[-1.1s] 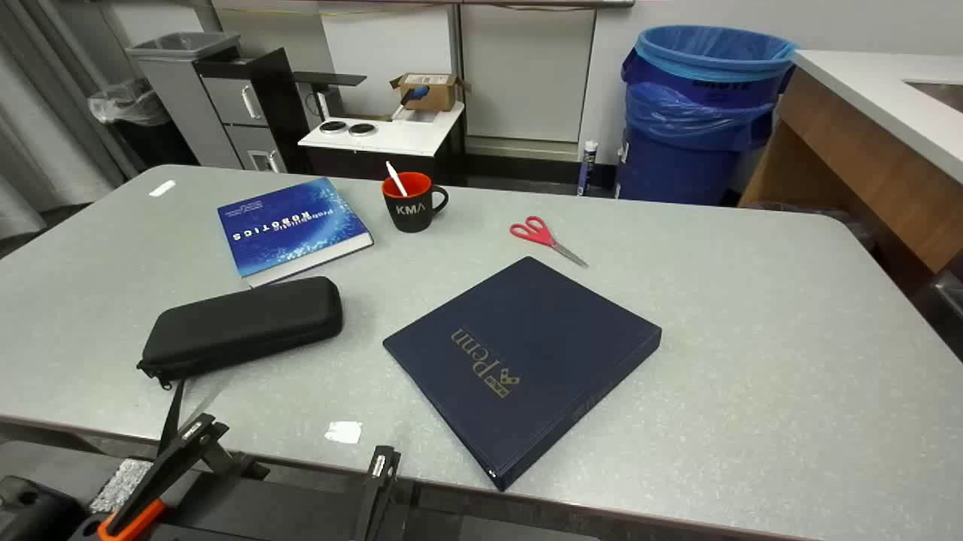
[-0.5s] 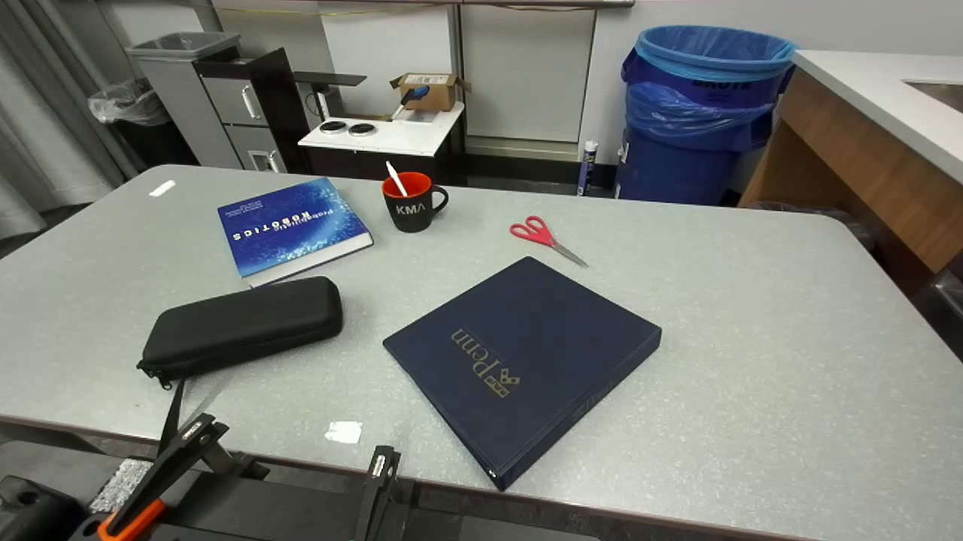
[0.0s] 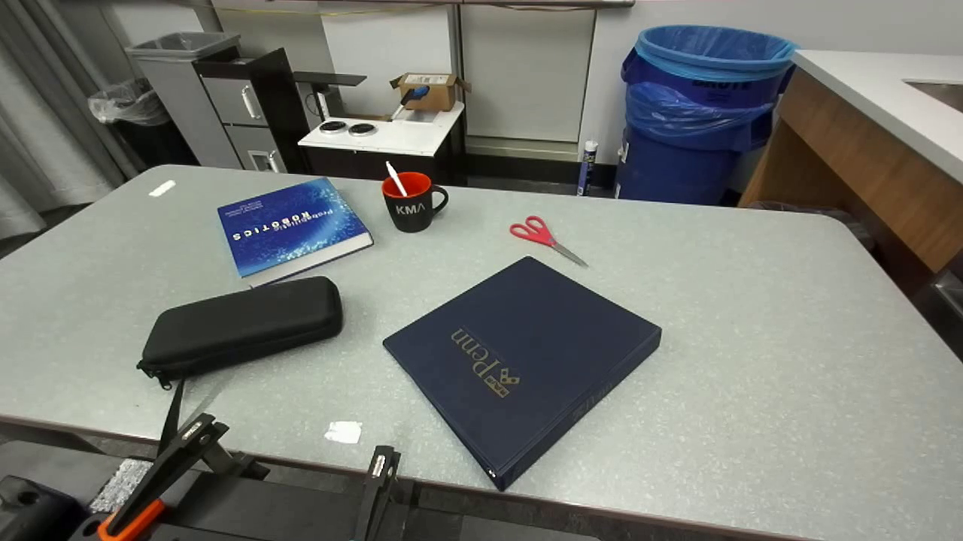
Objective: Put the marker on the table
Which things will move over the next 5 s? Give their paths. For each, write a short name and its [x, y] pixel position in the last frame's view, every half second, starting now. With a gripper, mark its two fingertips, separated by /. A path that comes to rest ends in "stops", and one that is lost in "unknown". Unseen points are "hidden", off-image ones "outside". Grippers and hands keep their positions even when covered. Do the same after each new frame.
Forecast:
white marker: [402, 189] [402, 189] [402, 189] [402, 189] [402, 189] [402, 189] [402, 189] [401, 189] [397, 186] [393, 182] [387, 176]
robot gripper: outside outside outside [377, 118]/[433, 115] [371, 132]/[424, 127] [365, 145]/[416, 139] [364, 158]/[413, 151] [372, 170]/[418, 162] [375, 166]/[408, 161] [378, 162]/[398, 159] [377, 155]/[386, 154]

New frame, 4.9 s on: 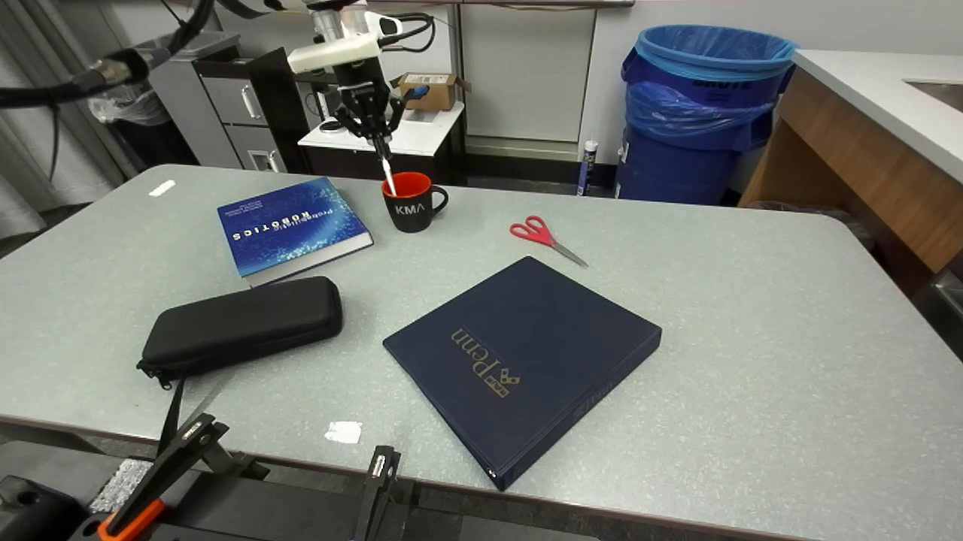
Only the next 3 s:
white marker: [390, 179] [366, 160] [362, 193] [369, 253] [387, 279] [391, 287] [390, 287]
robot gripper: [381, 159]/[390, 158] [353, 131]/[362, 128] [349, 161]/[359, 157] [358, 220]/[370, 215] [384, 248]/[398, 245] [383, 248]/[414, 243] [375, 243]/[420, 236]

